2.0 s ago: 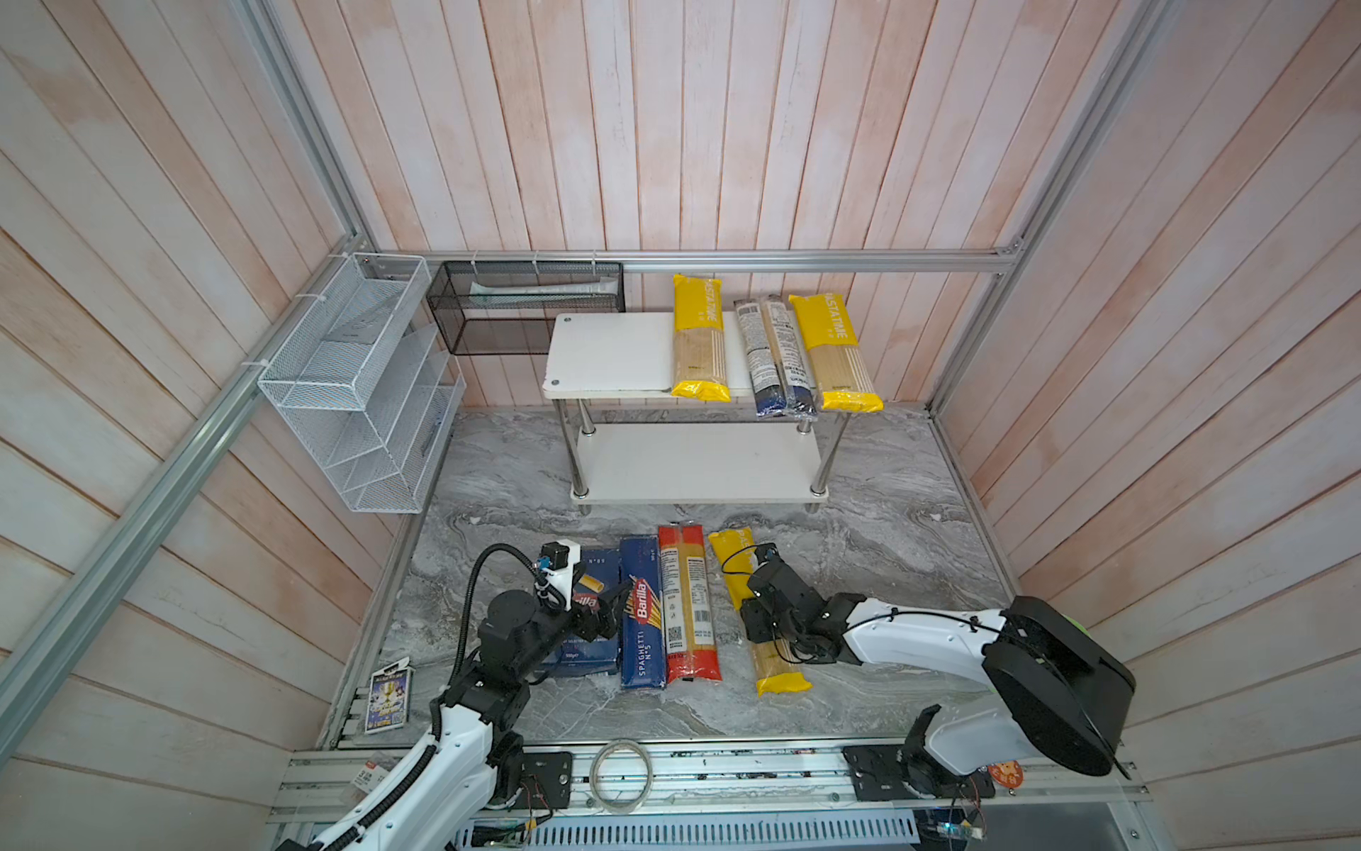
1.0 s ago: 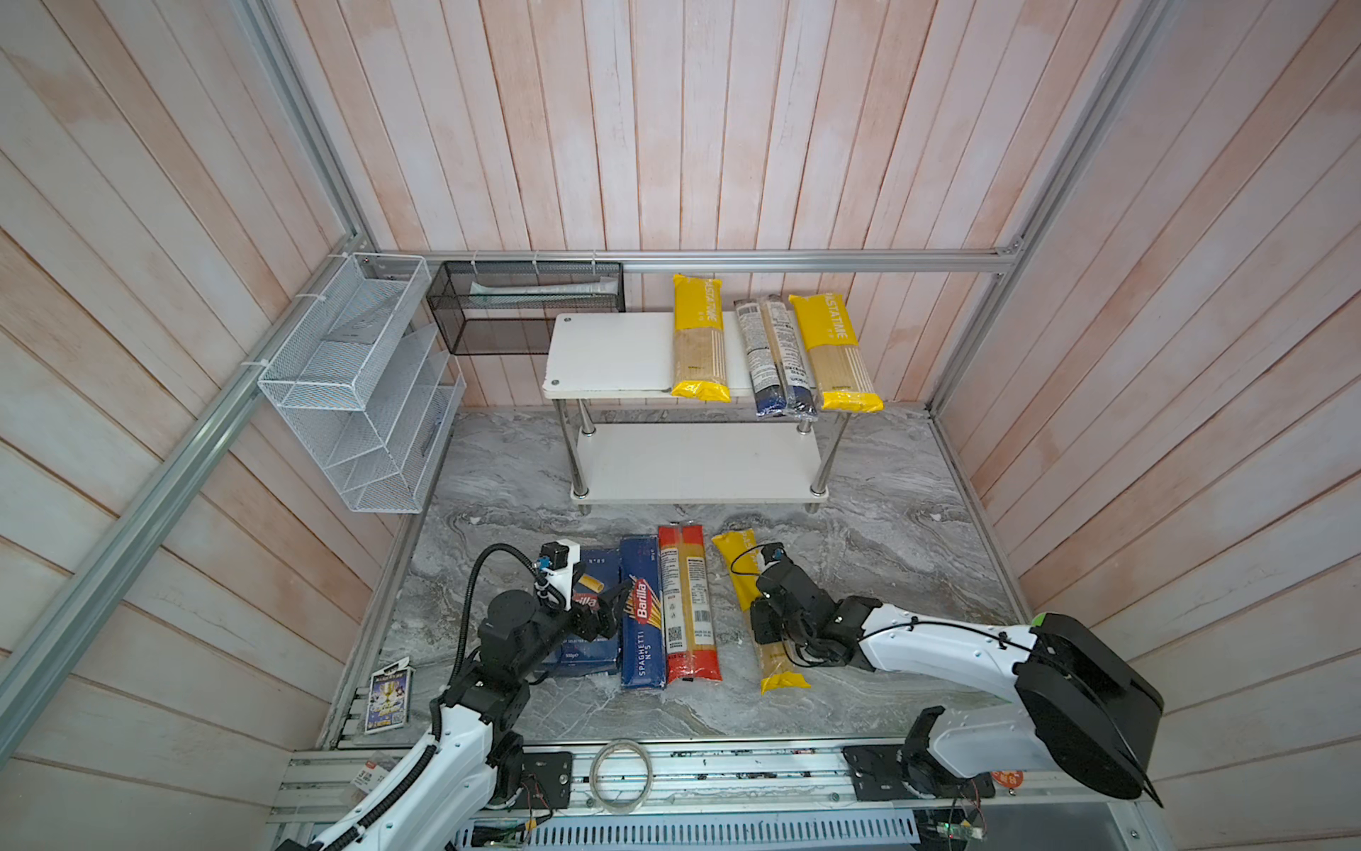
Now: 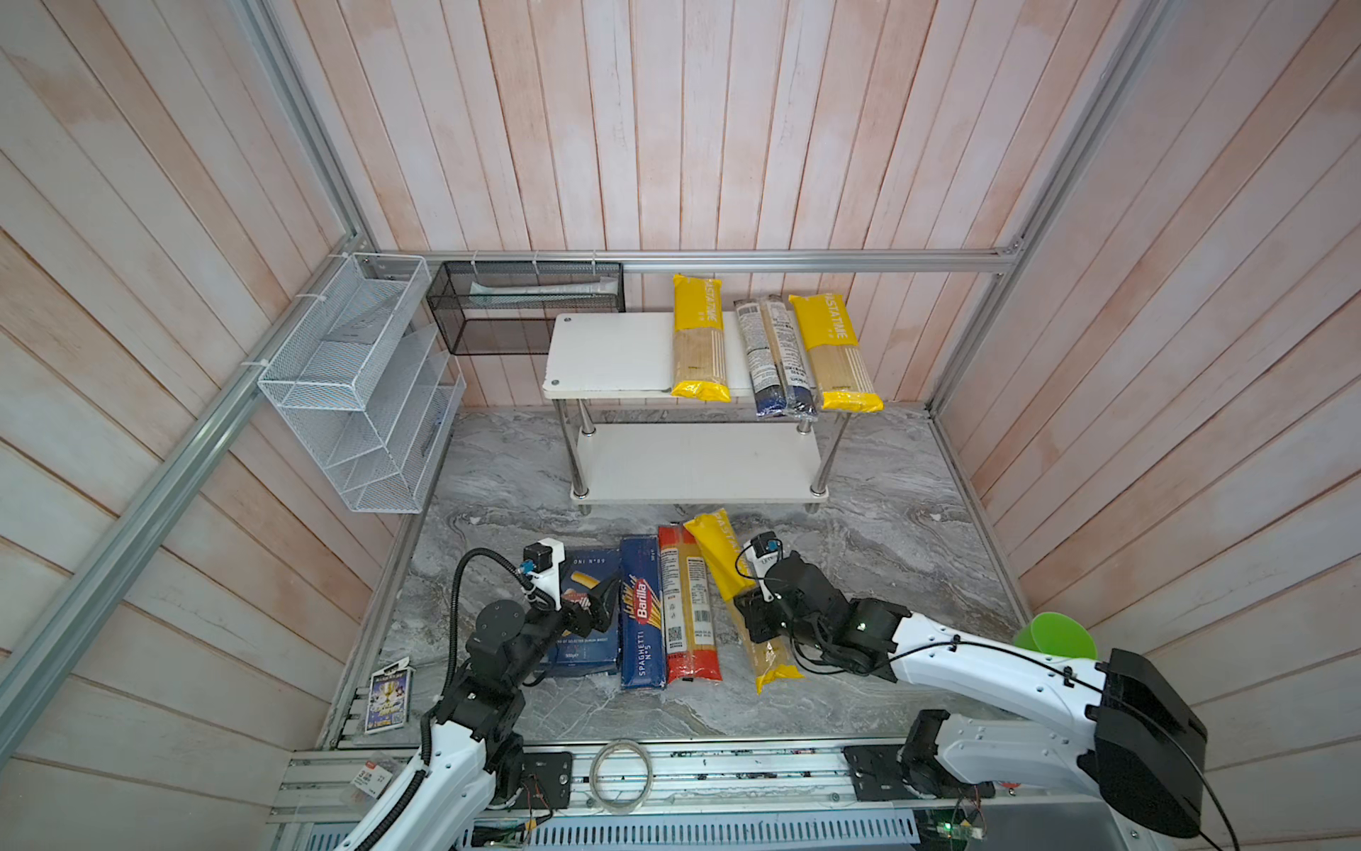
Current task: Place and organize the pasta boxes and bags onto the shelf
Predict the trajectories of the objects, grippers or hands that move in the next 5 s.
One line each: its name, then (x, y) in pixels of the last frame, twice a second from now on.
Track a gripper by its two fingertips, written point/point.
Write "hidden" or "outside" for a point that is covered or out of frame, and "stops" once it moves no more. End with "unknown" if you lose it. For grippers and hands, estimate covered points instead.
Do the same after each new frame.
yellow spaghetti bag: (744, 598) (702, 564) (671, 531) (644, 502) (625, 467) (617, 410) (591, 372) (604, 355) (611, 336) (618, 325) (622, 324)
robot's right gripper: (736, 599)/(745, 596) (697, 563)/(706, 558) (664, 537)/(673, 532) (640, 508)/(649, 502) (619, 473)/(629, 468) (611, 415)/(621, 412) (583, 380)/(593, 377) (598, 365)/(609, 362) (605, 342)/(615, 340) (610, 331)/(620, 331) (613, 327)/(625, 328)

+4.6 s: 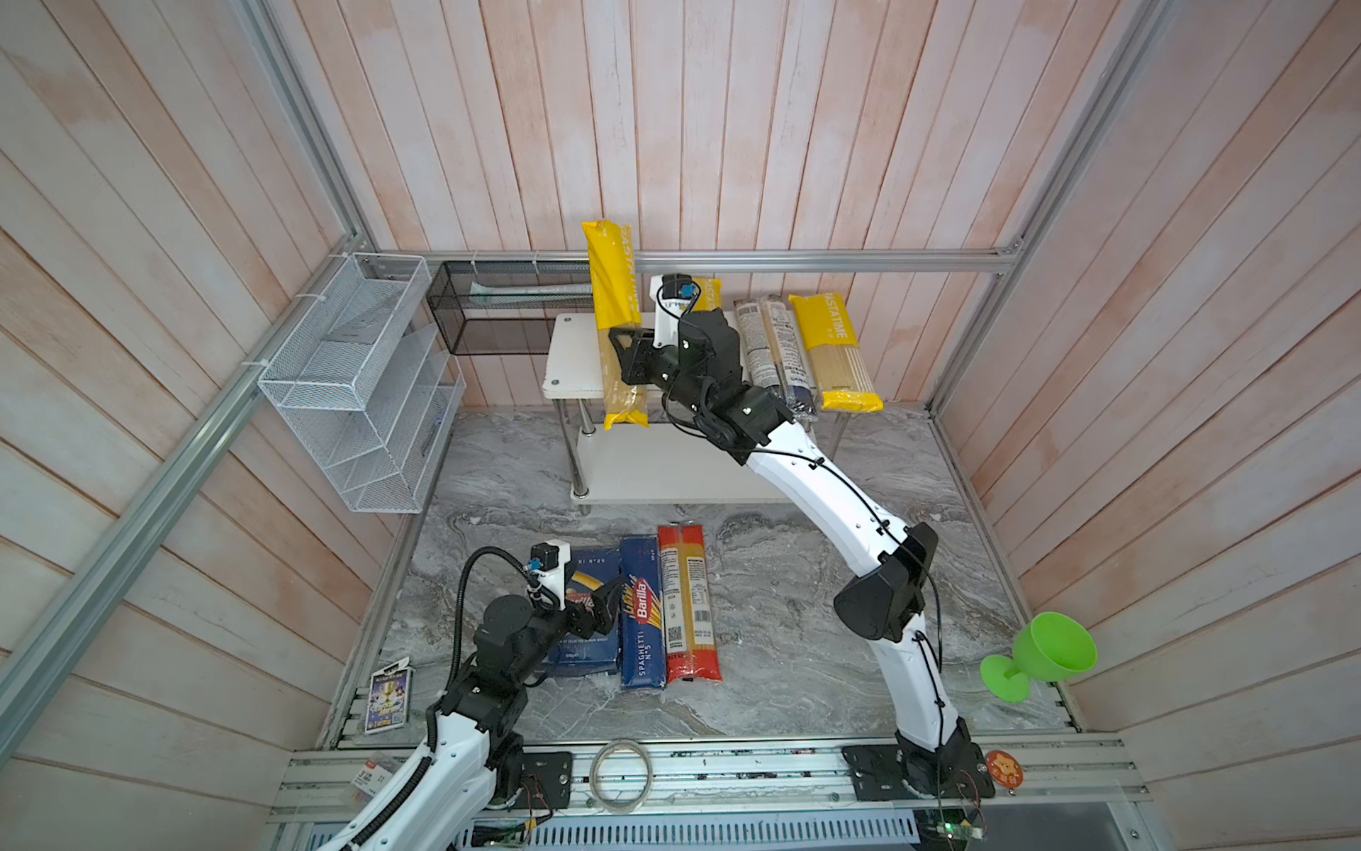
yellow spaghetti bag: (619, 323) (622, 325) (625, 329) (621, 345) (618, 362) stops
robot's right gripper: (610, 330)/(620, 331) (614, 327)/(627, 328) (622, 320)/(636, 323) (628, 302)/(649, 304) (607, 397)/(628, 381) (626, 490)/(641, 471) (614, 474)/(629, 456) (618, 448)/(632, 433) (633, 435)/(650, 421) (675, 515)/(697, 495) (726, 590)/(754, 581)

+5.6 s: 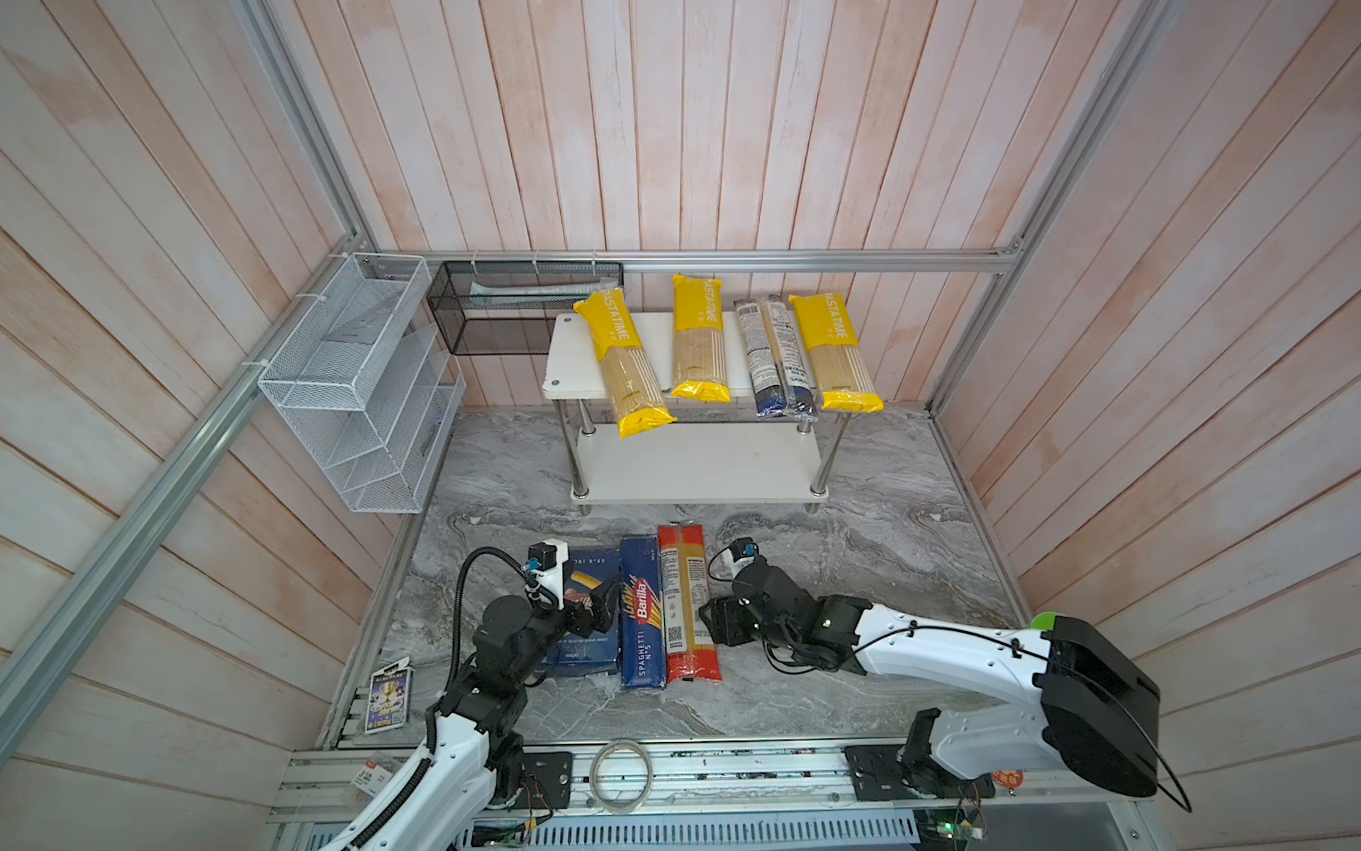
red spaghetti bag: (687, 602) (687, 602) (691, 602) (710, 604) (710, 604) (710, 604) (710, 604) (713, 603) (717, 603) (723, 600) (738, 579)
robot's right gripper: (701, 611)/(734, 605) (678, 612)/(713, 602) (673, 623)/(710, 609) (714, 631)/(754, 616) (702, 631)/(743, 606) (697, 637)/(739, 610) (695, 629)/(733, 607) (703, 621)/(727, 609) (712, 618)/(725, 612) (723, 613)/(734, 609) (735, 591)/(747, 588)

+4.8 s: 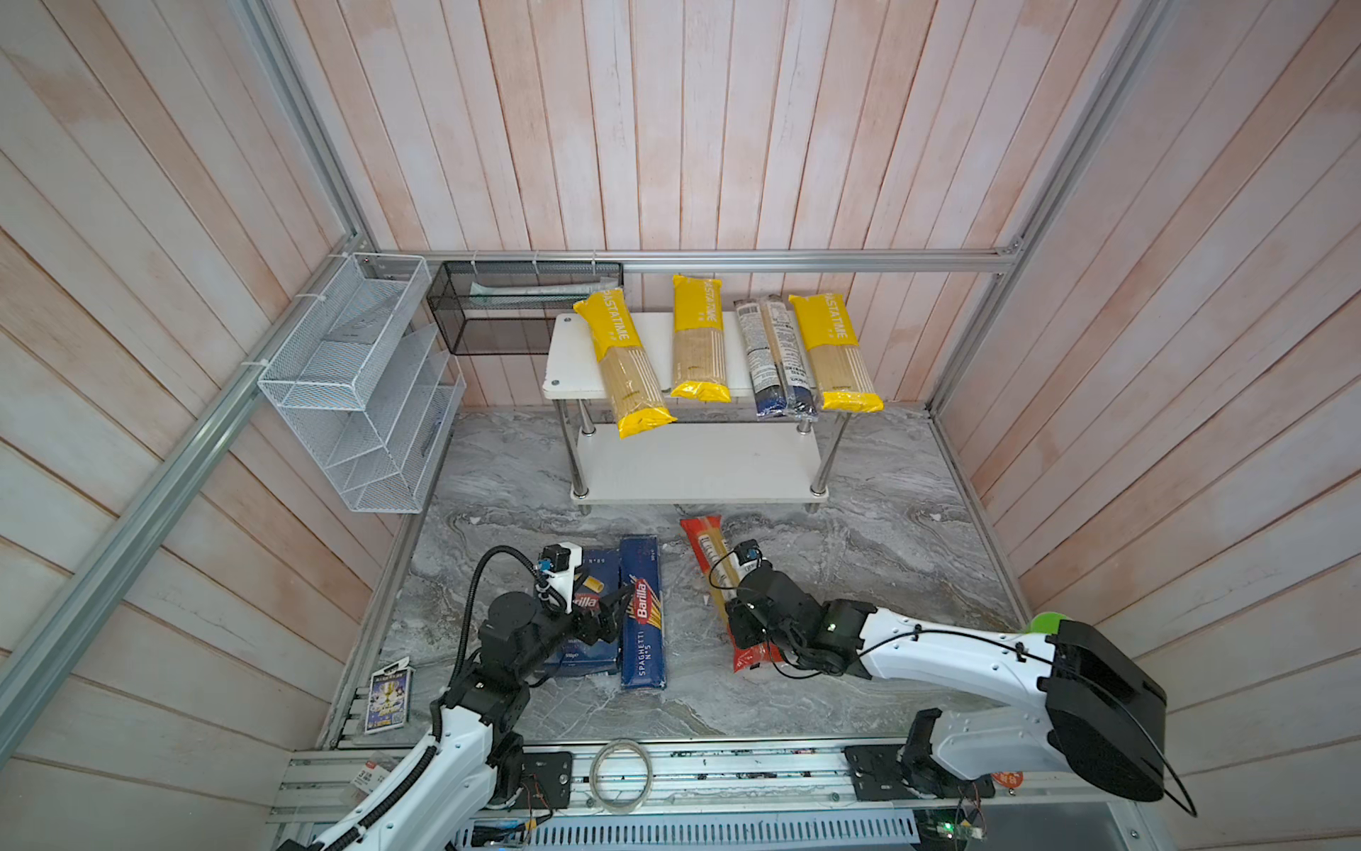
red spaghetti bag: (729, 594) (760, 563) (790, 535) (795, 501) (791, 490) (784, 474) (784, 462) stops
robot's right gripper: (728, 605)/(739, 601) (754, 571)/(765, 569) (786, 552)/(798, 551) (788, 514)/(799, 514) (781, 500)/(792, 500) (773, 487)/(784, 488) (775, 472)/(785, 473) (767, 450)/(788, 454) (763, 493)/(785, 494) (754, 541)/(774, 541) (747, 538)/(767, 539)

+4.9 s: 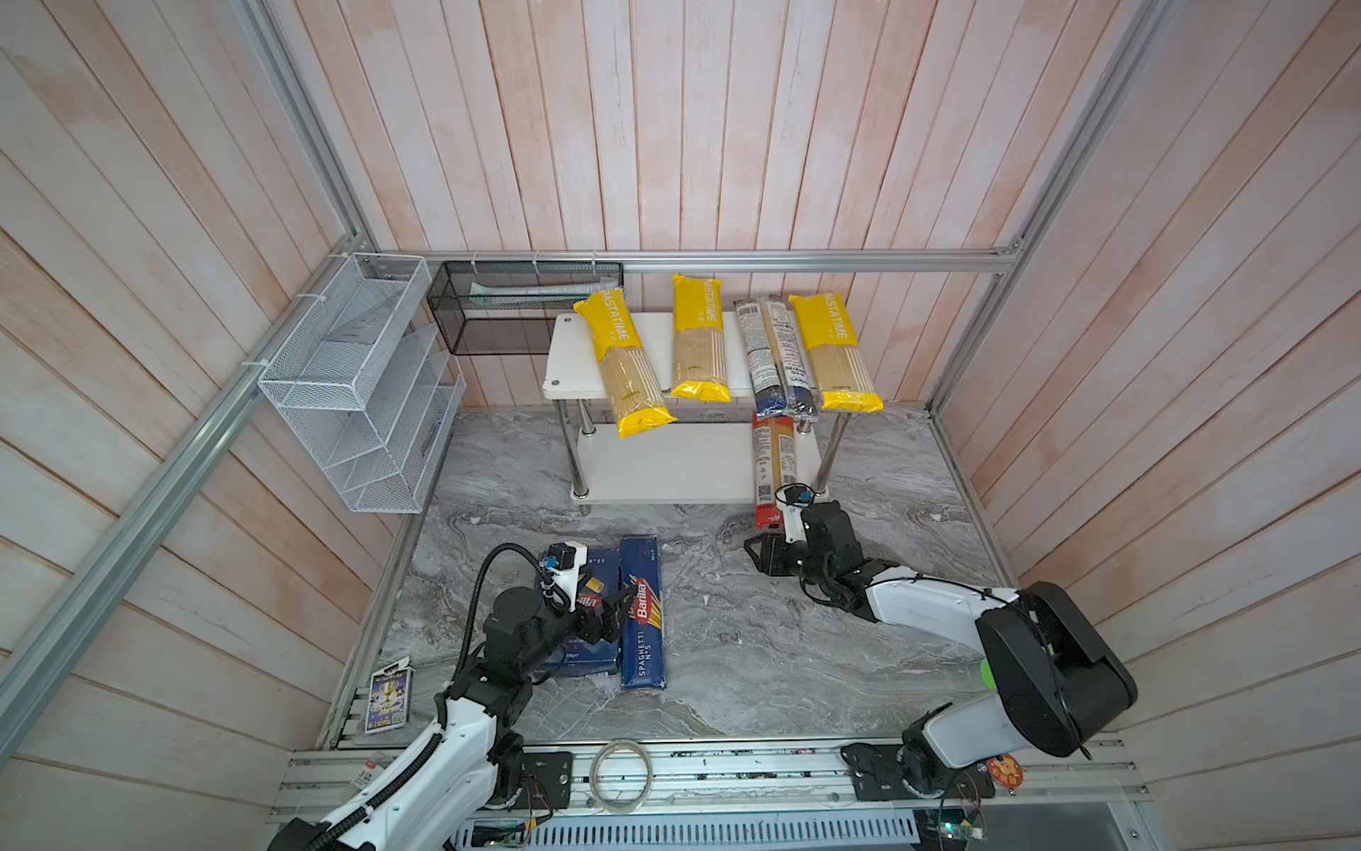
narrow blue Barilla spaghetti box: (642, 611) (642, 611) (642, 611) (642, 611) (642, 611) (643, 611) (646, 611) (663, 606) stops
robot's left gripper: (594, 569)/(636, 589) (594, 569)/(635, 588) (591, 567)/(633, 586) (562, 547)/(611, 553) (539, 568)/(592, 564) stops
robot's right gripper: (746, 544)/(766, 545) (763, 526)/(784, 528) (739, 558)/(761, 555) (693, 614)/(719, 606) (639, 631)/(672, 615) (628, 634)/(662, 617) (630, 634)/(665, 617) (672, 627)/(706, 612) (666, 636)/(703, 609) (671, 646)/(708, 618) (663, 639)/(696, 616)

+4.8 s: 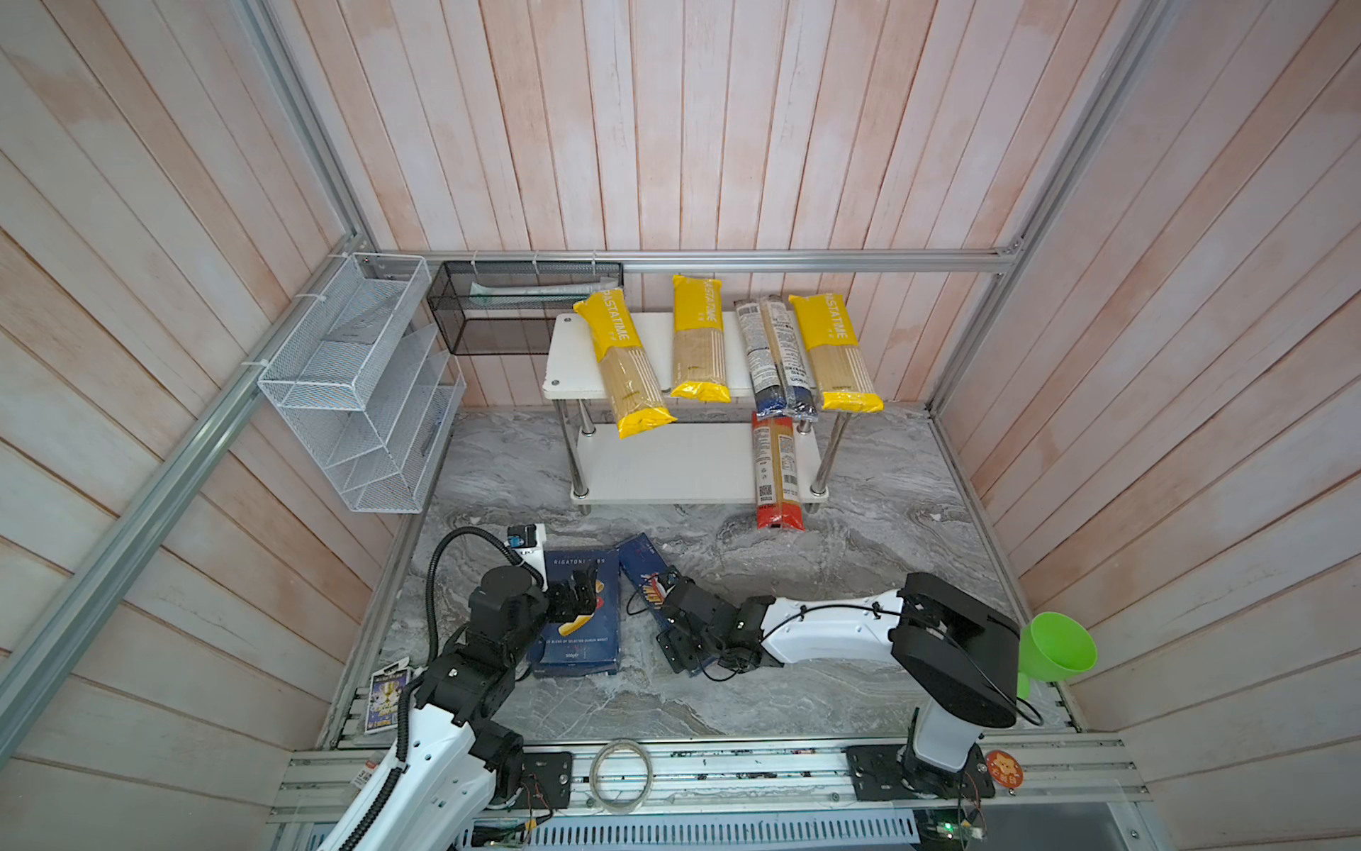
narrow blue Barilla spaghetti box: (670, 604) (669, 603) (672, 603) (693, 596) (706, 564) (732, 511) (729, 492) (726, 474) (729, 463) stops
robot's right gripper: (664, 644)/(699, 618) (665, 633)/(690, 616) (676, 631)/(693, 620) (696, 625)/(713, 616) (708, 592)/(726, 586) (725, 538)/(744, 536) (720, 508)/(738, 507) (717, 502)/(735, 501) (722, 485)/(738, 485) (722, 481)/(739, 483) (717, 469)/(742, 473)

